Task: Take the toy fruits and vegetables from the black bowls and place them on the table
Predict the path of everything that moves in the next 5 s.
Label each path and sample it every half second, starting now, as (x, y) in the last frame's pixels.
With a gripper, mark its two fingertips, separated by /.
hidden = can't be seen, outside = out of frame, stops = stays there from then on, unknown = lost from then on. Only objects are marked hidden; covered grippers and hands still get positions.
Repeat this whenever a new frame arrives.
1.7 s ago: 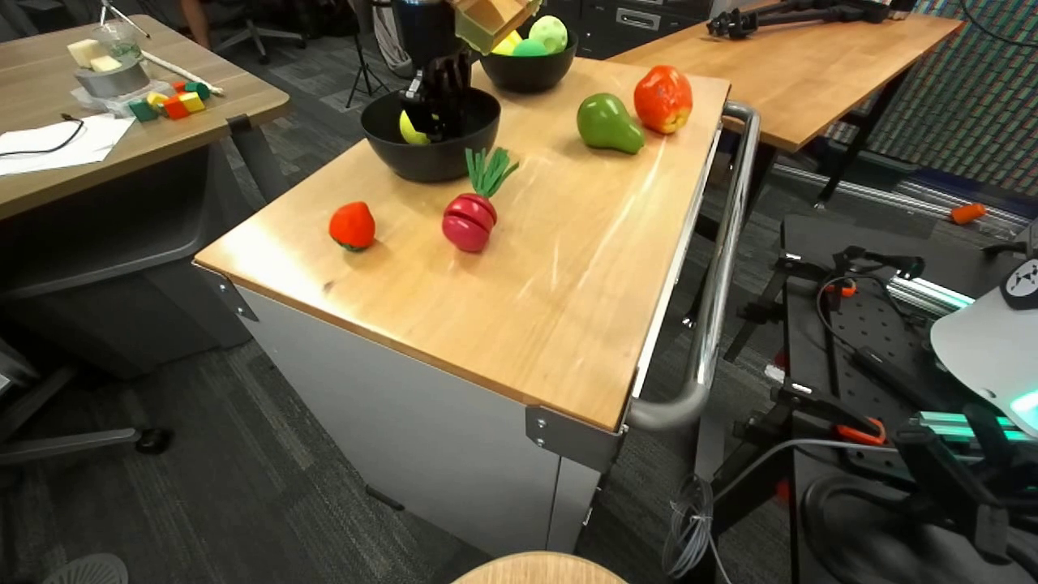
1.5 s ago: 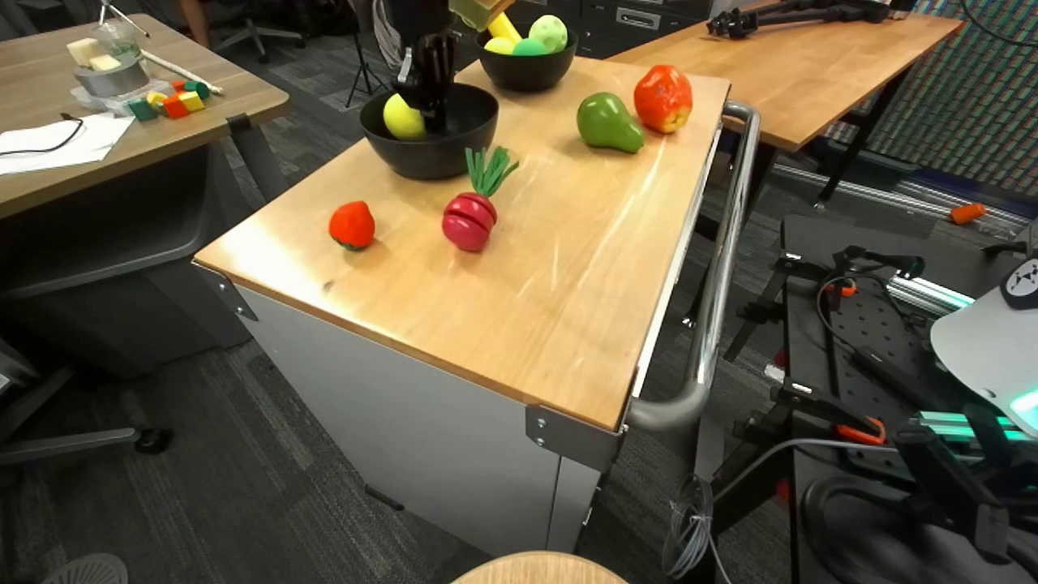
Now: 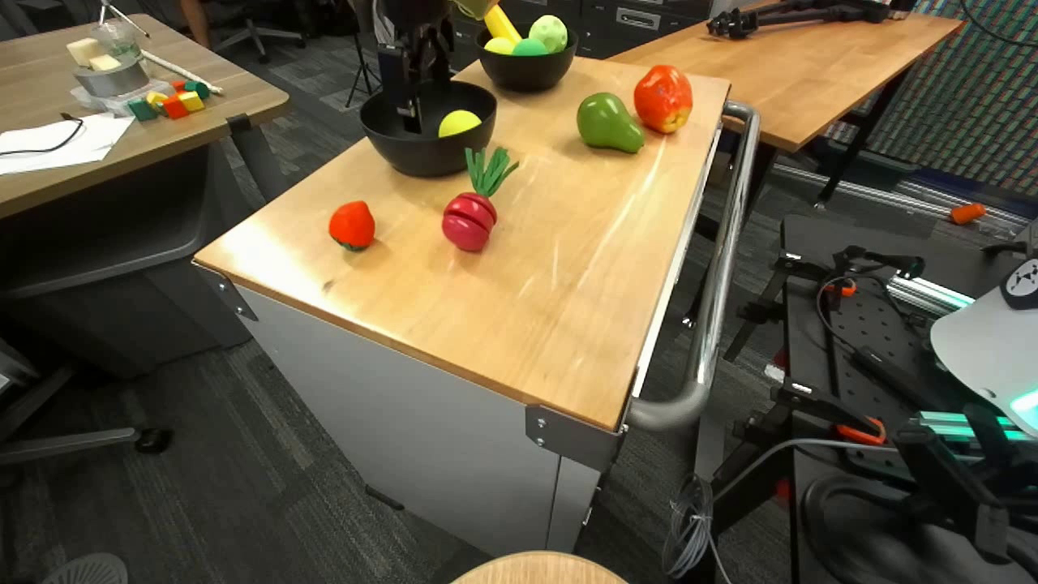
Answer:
yellow toy lemon: (461, 133) (433, 128) (414, 125) (413, 127) (415, 127) (409, 122) (392, 108) (417, 112) (402, 125) (408, 123) (425, 117)
gripper: (442, 96)/(417, 132) (451, 114)/(426, 150) (448, 132)/(436, 151) (451, 124)/(432, 152) (446, 117)/(421, 153) (433, 136)/(414, 165) (424, 142)/(413, 158) (395, 83)/(395, 83) (407, 35)/(403, 49) (436, 65)/(425, 99) (437, 84)/(423, 122)

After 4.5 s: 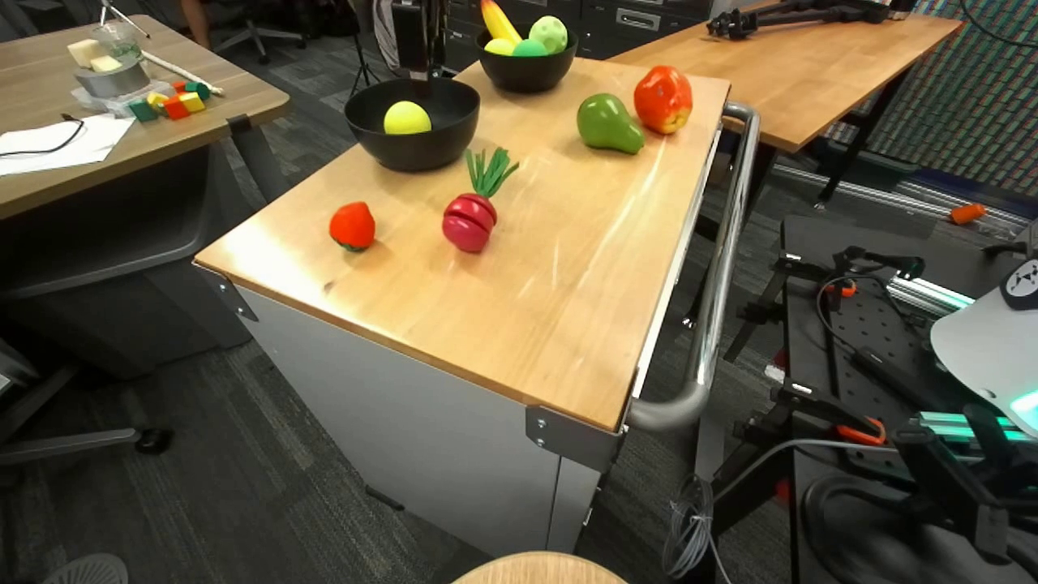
yellow toy lemon: (407, 123) (424, 117) (427, 115) (425, 118) (430, 121) (433, 120) (415, 87) (385, 91) (382, 118) (413, 159) (428, 183)
black bowl: (412, 122) (412, 122) (417, 120) (435, 119) stops
gripper: (435, 64)/(425, 97) (436, 82)/(423, 120) (435, 97)/(421, 134) (422, 95)/(411, 136) (423, 108)/(414, 144) (424, 117)/(419, 139) (408, 89)/(404, 112) (343, 50)/(338, 77) (371, 119)/(367, 145) (402, 159)/(398, 184) (417, 172)/(414, 203)

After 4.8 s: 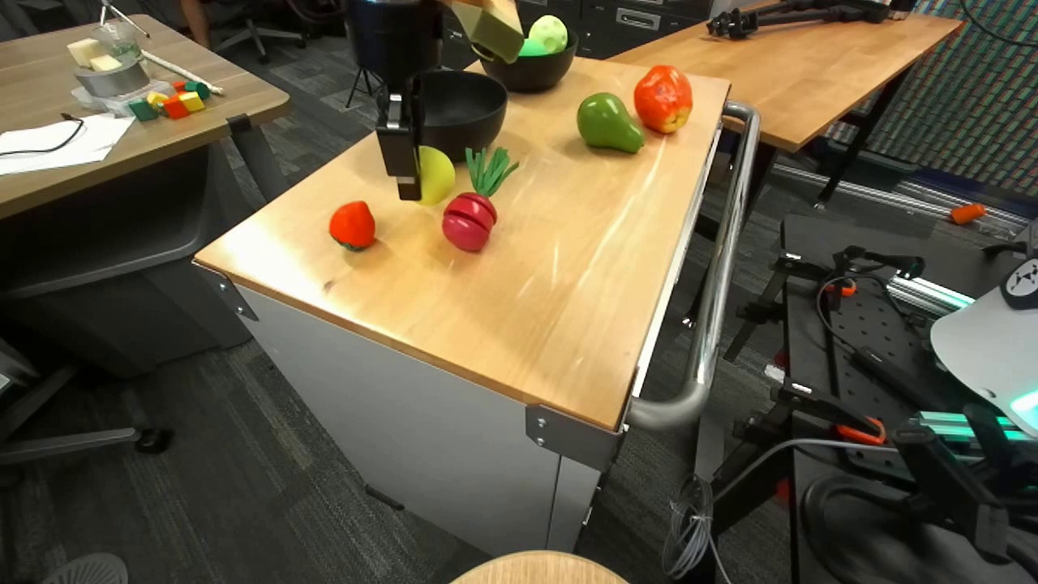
yellow toy lemon: (427, 175) (429, 192) stops
yellow toy banana: hidden hidden (504, 31) (504, 31) (504, 31) (504, 31) (504, 31) (504, 31) (504, 31) (497, 23) (495, 3)
gripper: (414, 173)/(411, 198) (401, 135)/(394, 181) outside outside outside outside outside outside/(482, 19) (501, 16)/(489, 26) (497, 8)/(485, 17) outside

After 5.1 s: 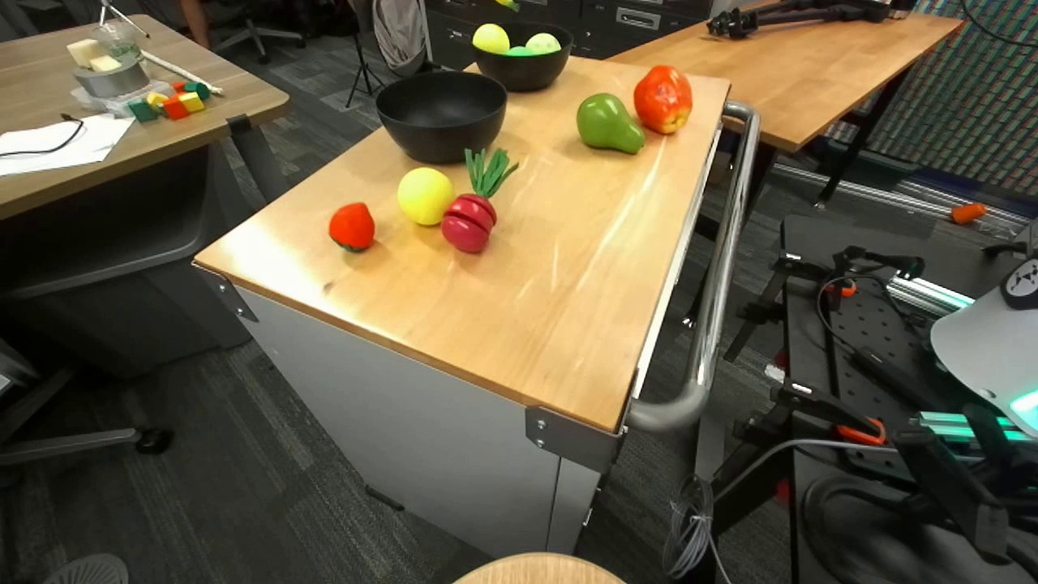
yellow toy banana: (495, 0) (507, 3) (523, 56) (550, 110) (568, 137) (584, 158) (584, 175) (579, 185) stops
gripper: outside outside outside (551, 43)/(549, 62) (564, 98)/(566, 118) (561, 123)/(566, 145) (539, 79)/(543, 135) outside/(525, 20) outside/(529, 2) outside/(489, 17) outside

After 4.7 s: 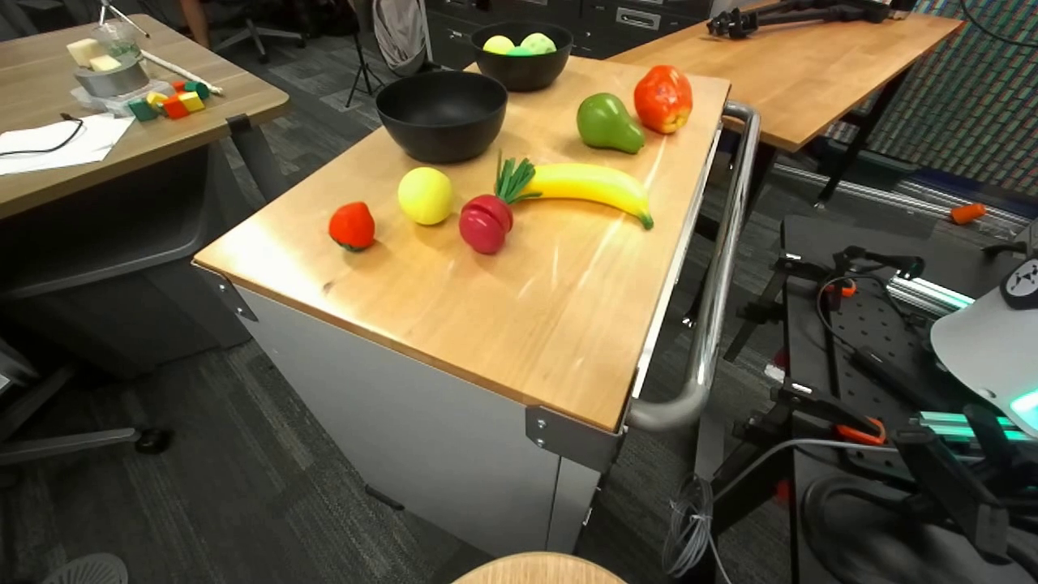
yellow toy lemon: (500, 52) (500, 52) (500, 52) (500, 52) (501, 50) (501, 50) (502, 50) (506, 41) (508, 2) hidden (540, 31)
gripper: outside/(485, 11) outside (539, 13)/(514, 39) (540, 25)/(516, 51) (538, 24)/(512, 50) (528, 24)/(498, 45) (525, 40)/(493, 60) (522, 53)/(501, 65) outside outside (559, 34)/(530, 45)

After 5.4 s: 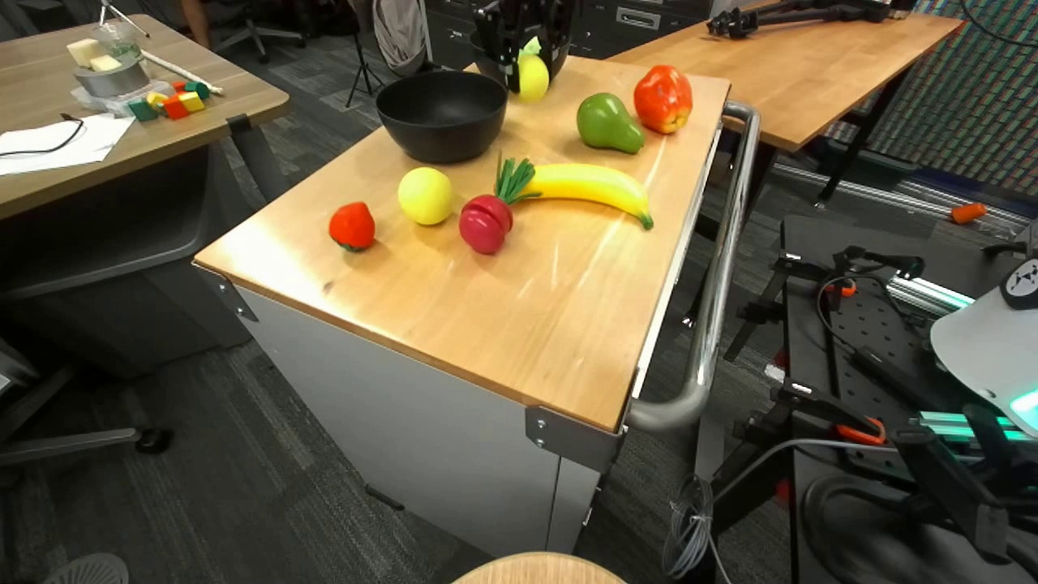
yellow toy lemon: (529, 79) (532, 99) stops
green toy lime: (509, 62) (509, 62) (509, 62) (509, 62) (509, 62) (509, 62) (509, 62) (510, 61) (513, 59) (517, 52) (514, 38)
gripper: (545, 80)/(516, 91) (553, 76)/(509, 93) outside (557, 13)/(507, 20) (533, 32)/(492, 33) (528, 46)/(486, 48) (530, 63)/(493, 67) (524, 54)/(489, 61) (517, 60)/(497, 66) (524, 49)/(505, 55) outside

